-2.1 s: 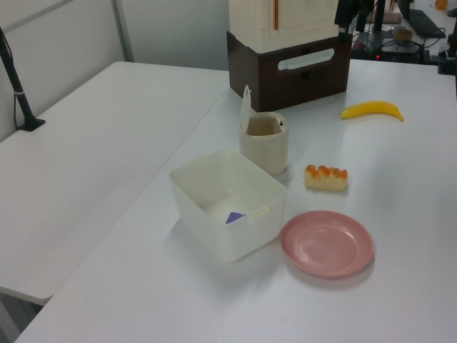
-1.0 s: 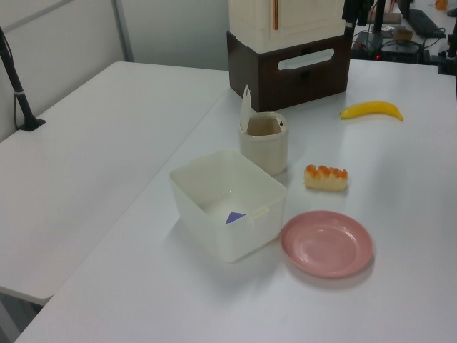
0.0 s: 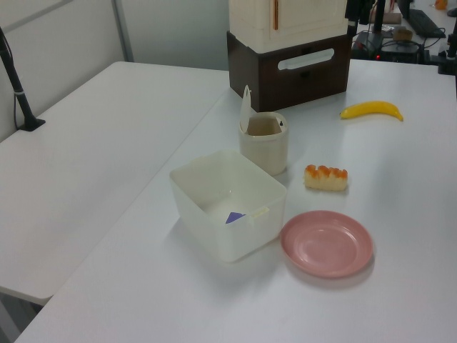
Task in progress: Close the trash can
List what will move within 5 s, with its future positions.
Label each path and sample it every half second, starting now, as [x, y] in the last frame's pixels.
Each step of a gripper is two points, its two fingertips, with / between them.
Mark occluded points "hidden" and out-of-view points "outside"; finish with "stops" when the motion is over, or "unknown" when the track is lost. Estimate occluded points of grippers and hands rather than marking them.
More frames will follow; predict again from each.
gripper: [363, 25]/[352, 36] [363, 20]/[351, 30] [363, 15]/[351, 25] [359, 23]/[352, 28] [350, 36]/[350, 36] [323, 56]/[323, 57] [279, 61]/[279, 61] [249, 62]/[248, 62] [235, 74]/[235, 74] [232, 88]/[232, 88] [238, 97]/[238, 98]

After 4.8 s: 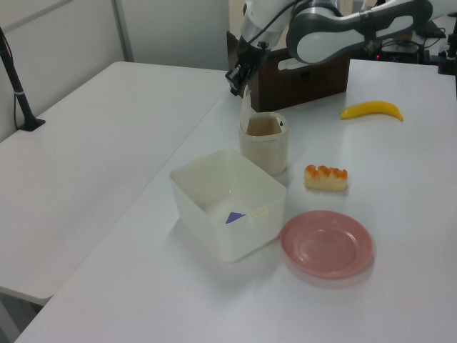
cream trash can lid: [246, 109] [248, 110] [251, 110] [256, 113] [261, 121] stops
gripper: [234, 91]/[234, 91] [241, 100]/[241, 101] [247, 95]/[247, 95] [258, 95]/[258, 95] [264, 111]/[264, 111] [268, 123]/[268, 123] [269, 124]/[269, 124] [272, 113]/[272, 114] [303, 66]/[303, 67] [338, 41]/[338, 41] [347, 38]/[347, 38]

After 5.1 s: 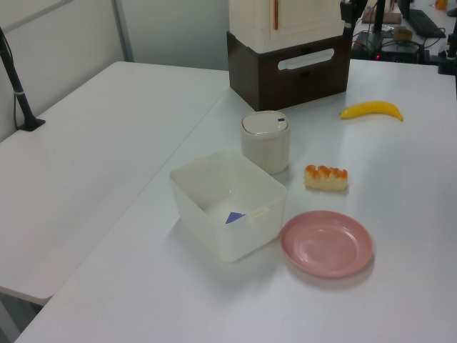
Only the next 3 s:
gripper: [347, 38]/[347, 38] [352, 34]/[343, 38] [356, 30]/[342, 38] [354, 35]/[337, 43] [355, 37]/[342, 46] [354, 39]/[341, 48] [353, 40]/[341, 50]

